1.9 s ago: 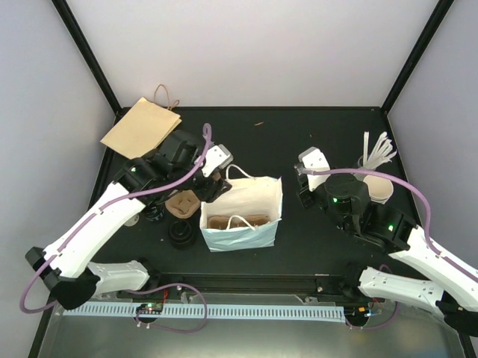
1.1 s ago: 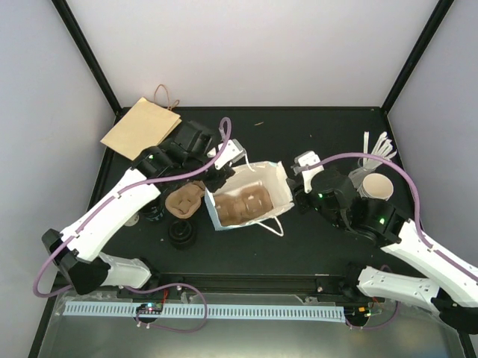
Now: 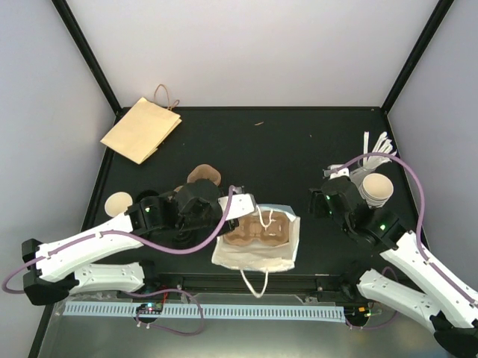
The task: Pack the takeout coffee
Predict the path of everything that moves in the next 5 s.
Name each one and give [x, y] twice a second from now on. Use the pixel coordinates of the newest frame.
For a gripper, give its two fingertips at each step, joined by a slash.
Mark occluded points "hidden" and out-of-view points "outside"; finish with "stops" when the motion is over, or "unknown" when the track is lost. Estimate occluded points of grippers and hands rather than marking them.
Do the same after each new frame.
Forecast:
light blue paper bag: [257, 239] [264, 255] [258, 224] [263, 195] [267, 173] [267, 165] [265, 162] stops
brown pulp cup carrier: [256, 229] hidden [251, 219] [259, 206] [263, 187] [264, 182] hidden hidden hidden hidden hidden
left gripper: [236, 225]/[238, 221] [240, 267]/[242, 262] [239, 223]/[241, 220] [251, 176]/[254, 172] [260, 148]/[263, 144] [264, 143]/[269, 137] [230, 140]/[233, 128] [170, 166]/[167, 145] [131, 191]/[141, 178] [121, 201]/[138, 186] [119, 204]/[133, 190]
right gripper: [313, 216]/[311, 191] [313, 222]/[310, 197] [315, 208]/[312, 182] [321, 193]/[320, 165] [329, 189]/[331, 158] [331, 190]/[332, 160] [328, 190]/[331, 160] [318, 189]/[321, 162] [315, 197]/[314, 172] [317, 200]/[314, 175] [319, 199]/[315, 175]

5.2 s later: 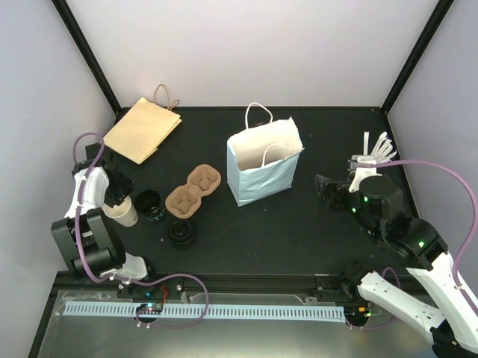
white paper cup: [121, 210] [106, 204] [118, 175] [170, 177] [209, 204] hidden [251, 221] stops
left gripper: [118, 204]/[130, 194] [107, 200]/[117, 191] [122, 185]/[127, 173] [171, 187]/[170, 169] [211, 223]/[219, 208] [246, 242]/[260, 229] [255, 235]/[269, 222] [255, 232]/[270, 219] [241, 230]/[254, 214] [217, 228]/[224, 206] [195, 231]/[201, 210]
right gripper: [320, 199]/[316, 175] [321, 199]/[317, 176] [321, 199]/[317, 176] [319, 200]/[315, 178] [312, 205]/[309, 182] [310, 217]/[309, 196] [308, 219]/[309, 196] [308, 219]/[308, 196] stops

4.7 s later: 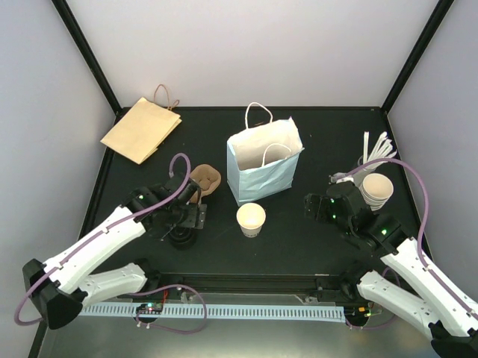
left gripper: [201, 229]/[205, 207] [190, 232]/[197, 213] [186, 235]/[196, 216] [181, 236]/[194, 220] [175, 237]/[191, 223] [173, 236]/[188, 224] [173, 236]/[188, 223] [171, 234]/[188, 222] [171, 234]/[187, 222] [172, 233]/[187, 220] [173, 232]/[186, 218]

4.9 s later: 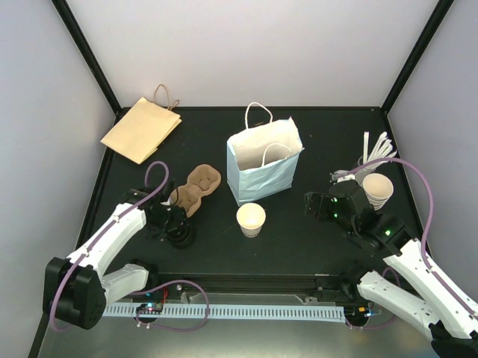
black plastic cup lid: [177, 227] [180, 218] [204, 218] [231, 220] [244, 218] [251, 217] stops
left gripper: [173, 233]/[186, 219] [178, 225]/[183, 209] [204, 226]/[207, 207] [230, 228]/[236, 210] [243, 228]/[251, 212] [252, 228]/[263, 213] stops
right gripper: [305, 215]/[305, 193] [304, 215]/[304, 194] [297, 218]/[295, 198] [287, 223]/[284, 205] [282, 226]/[279, 208] stops

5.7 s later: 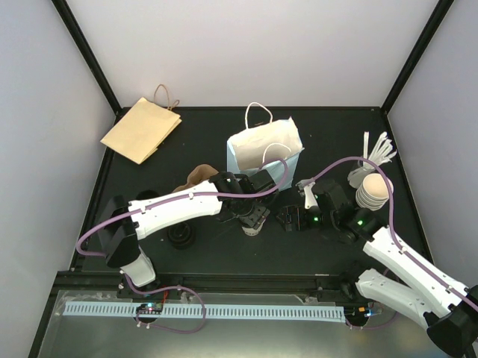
right gripper: [280, 227]/[278, 210] [279, 228]/[277, 210] [279, 228]/[277, 211] [277, 229]/[275, 214] [278, 223]/[275, 209] [276, 221]/[273, 208] [274, 223]/[272, 209] [274, 223]/[272, 210] [273, 223]/[271, 210] [269, 220]/[267, 207] [267, 218]/[264, 206]

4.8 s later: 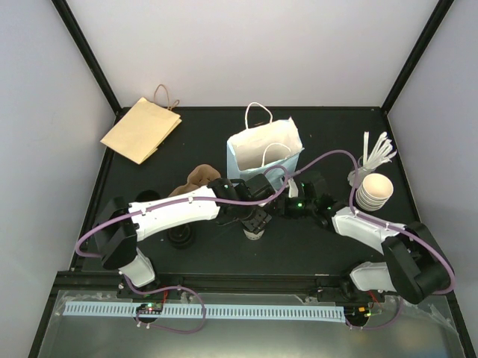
left gripper: [255, 230]/[269, 216] [256, 232]/[270, 218] [258, 236]/[273, 222] [258, 238]/[274, 225] [258, 237]/[274, 223] [242, 230]/[254, 212] [226, 224]/[232, 203] [226, 224]/[230, 204] [231, 225]/[233, 205] stops
right gripper: [267, 218]/[264, 205] [270, 220]/[268, 206] [279, 224]/[276, 208] [285, 228]/[281, 211] [283, 229]/[279, 212] [284, 227]/[278, 210] [274, 229]/[266, 211] [260, 235]/[251, 217] [251, 241]/[240, 223] stops

